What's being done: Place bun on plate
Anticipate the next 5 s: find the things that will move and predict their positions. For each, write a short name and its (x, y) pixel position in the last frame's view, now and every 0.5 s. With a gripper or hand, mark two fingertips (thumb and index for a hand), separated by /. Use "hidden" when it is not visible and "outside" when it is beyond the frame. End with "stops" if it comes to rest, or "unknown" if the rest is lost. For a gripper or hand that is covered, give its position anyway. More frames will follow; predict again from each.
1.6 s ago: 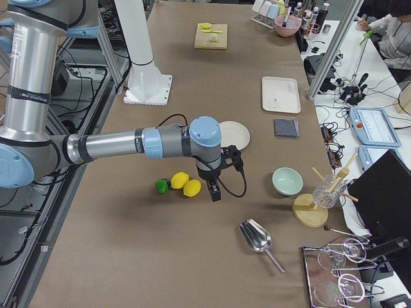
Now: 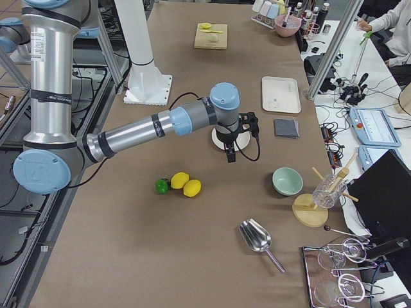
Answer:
round cream plate: (231, 136) (231, 136) (231, 136) (228, 134) (224, 119) (219, 97) (215, 82) stops
left gripper: (232, 162)/(231, 160) (228, 158)/(228, 155) (224, 155)/(224, 150) (222, 152)/(222, 148) (217, 135)/(217, 132) (211, 110)/(211, 106) (210, 96)/(210, 92) (222, 103)/(222, 100) (233, 111)/(233, 108) (234, 128)/(234, 125) (235, 145)/(235, 143)
right gripper: outside outside outside outside outside outside outside outside (227, 18)/(227, 16) (221, 29)/(221, 25) (214, 39)/(214, 35)
hand on the left: (368, 29)/(362, 30) (383, 49)/(377, 52) (397, 69)/(393, 74) (392, 67)/(390, 71) outside outside outside outside outside outside outside
hand on the right: (385, 62)/(385, 66) (393, 65)/(390, 69) (400, 68)/(395, 72) (394, 67)/(391, 71) outside outside outside outside outside outside outside

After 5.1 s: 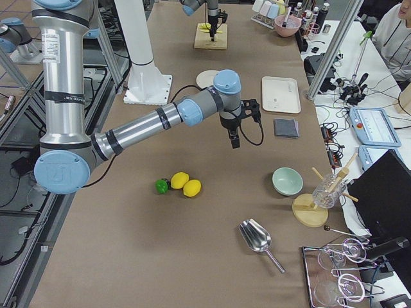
small pale bun: (213, 38) (216, 44) (218, 50) (219, 57) (214, 69) (213, 75) (213, 78) (213, 80) stops
left gripper: (236, 148)/(235, 146) (234, 151)/(234, 148) (233, 153)/(232, 151) (232, 156)/(231, 153) (230, 157)/(230, 155) (223, 168)/(222, 165) (213, 180)/(213, 178) (204, 193)/(204, 191) (202, 202)/(202, 199) (204, 208)/(204, 206) (205, 213)/(205, 210)
right gripper: (213, 41)/(213, 37) (215, 46)/(215, 42) (218, 52)/(218, 48) (219, 59)/(219, 55) (215, 72)/(214, 67) (219, 64)/(219, 60) (227, 49)/(227, 46) (234, 34)/(234, 31) outside outside outside

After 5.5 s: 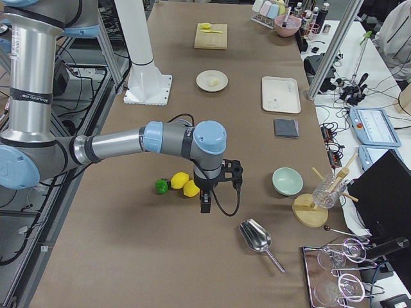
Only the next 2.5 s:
hand on the left: outside (388, 40)/(384, 44) (378, 38)/(372, 42) (369, 36)/(360, 40) stops

